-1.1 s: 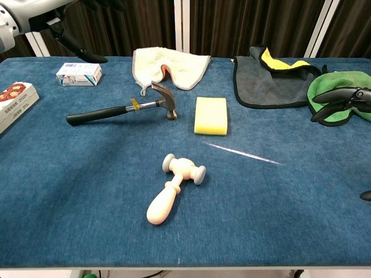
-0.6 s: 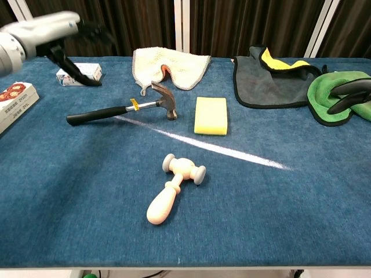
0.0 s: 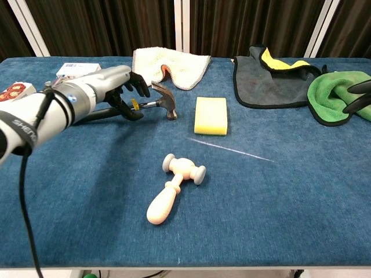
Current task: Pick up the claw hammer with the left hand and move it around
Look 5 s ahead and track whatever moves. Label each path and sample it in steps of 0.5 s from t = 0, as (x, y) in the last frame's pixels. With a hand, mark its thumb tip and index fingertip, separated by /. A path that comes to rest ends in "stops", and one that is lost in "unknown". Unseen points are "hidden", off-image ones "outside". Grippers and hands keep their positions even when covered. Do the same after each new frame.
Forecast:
claw hammer with black handle: (126, 109) (126, 109) (126, 109) (126, 105) (128, 91) (144, 81) (166, 75) (171, 85) (170, 77) (162, 88) (141, 65)
left hand: (143, 116)/(148, 96) (141, 118)/(150, 107) (139, 119)/(149, 111) (137, 117)/(146, 112) (139, 104)/(150, 98) (155, 96)/(167, 87) (176, 93)/(191, 83) (179, 104)/(194, 94) (180, 95)/(195, 84) (171, 106)/(185, 96) (153, 81)/(166, 70)
right hand: (370, 186)/(343, 111) (370, 186)/(347, 111) (370, 186)/(347, 111) (370, 186)/(350, 111) (370, 187)/(348, 112) (370, 188)/(349, 113) (370, 189)/(352, 114) (370, 190)/(354, 115) (370, 188)/(354, 112) (370, 187)/(356, 112) (370, 184)/(358, 109)

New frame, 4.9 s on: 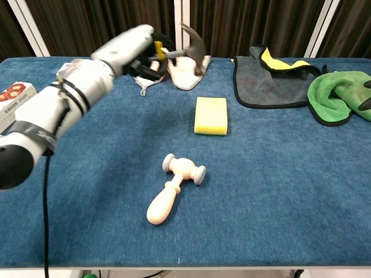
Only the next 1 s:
claw hammer with black handle: (148, 60) (114, 85) (110, 99)
left hand: (161, 76)/(174, 64) (123, 100)/(134, 93) (123, 78)/(123, 63)

